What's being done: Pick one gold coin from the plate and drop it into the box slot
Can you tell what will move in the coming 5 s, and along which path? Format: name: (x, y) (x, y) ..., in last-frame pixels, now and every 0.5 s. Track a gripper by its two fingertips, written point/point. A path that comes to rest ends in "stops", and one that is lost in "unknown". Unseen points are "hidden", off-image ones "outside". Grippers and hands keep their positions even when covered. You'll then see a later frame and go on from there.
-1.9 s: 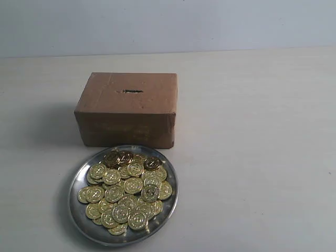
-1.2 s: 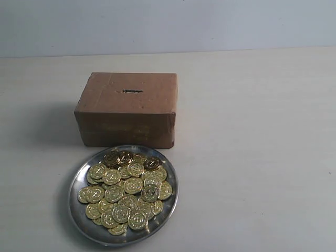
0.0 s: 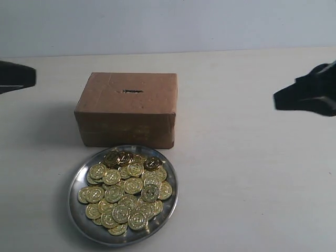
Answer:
robot's left gripper: (37, 78)/(37, 78) (136, 179)/(136, 180) (136, 200)/(136, 200) (131, 157)/(131, 157) (118, 151)/(118, 151) (145, 196)/(144, 197) (156, 199)/(124, 223) (156, 197)/(126, 222) (160, 202)/(131, 228) (157, 203)/(130, 229) (157, 203)/(131, 228)
robot's right gripper: (273, 103)/(273, 103) (223, 154)/(223, 154) (230, 139)/(231, 139) stops

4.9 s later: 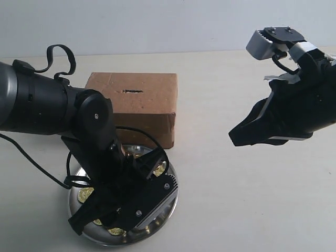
gold coin: hidden hidden hidden hidden hidden hidden hidden (120, 104) (127, 105) (139, 106) (146, 108)
robot's left gripper: (157, 203)/(131, 228) (155, 205)/(131, 229) (154, 206)/(129, 229) (157, 211)/(131, 234) (155, 216)/(134, 234) (154, 216)/(134, 233) (156, 180)/(139, 201) (130, 107)/(127, 133) (129, 82)/(131, 111) (145, 88)/(145, 119) (152, 86)/(152, 117)
robot's right gripper: (231, 140)/(231, 140) (231, 140)/(231, 140) (231, 140)/(231, 140) (231, 140)/(231, 140) (231, 140)/(231, 140) (231, 140)/(231, 140) (224, 136)/(225, 136) (172, 118)/(176, 118) (141, 98)/(161, 106) (136, 99)/(155, 107) (141, 102)/(148, 105)

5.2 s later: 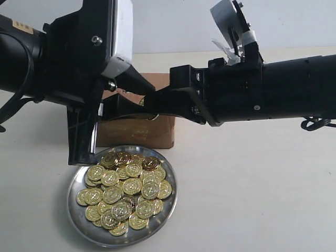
gold coin: (149, 109) (171, 82) (140, 47) (136, 66) (132, 84) (132, 84) hidden hidden hidden hidden hidden
robot's left gripper: (152, 88)/(152, 114) (116, 59)/(120, 107) (46, 75)/(46, 75) (27, 82)/(27, 82) (27, 82)/(27, 82) (27, 82)/(27, 82) (26, 79)/(27, 80) outside outside outside outside
robot's right gripper: (143, 103)/(144, 103) (166, 78)/(166, 78) (136, 44)/(136, 44) (132, 68)/(132, 67) (129, 84)/(129, 84) (128, 84)/(128, 83) (122, 75)/(123, 74) outside (328, 66)/(328, 66) outside (326, 148)/(326, 148)

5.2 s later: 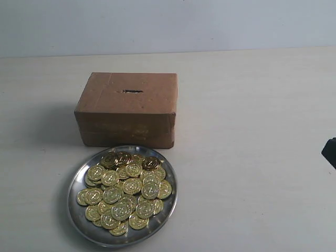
robot's right gripper: (324, 150)/(324, 150) (335, 145)/outside outside outside outside stops

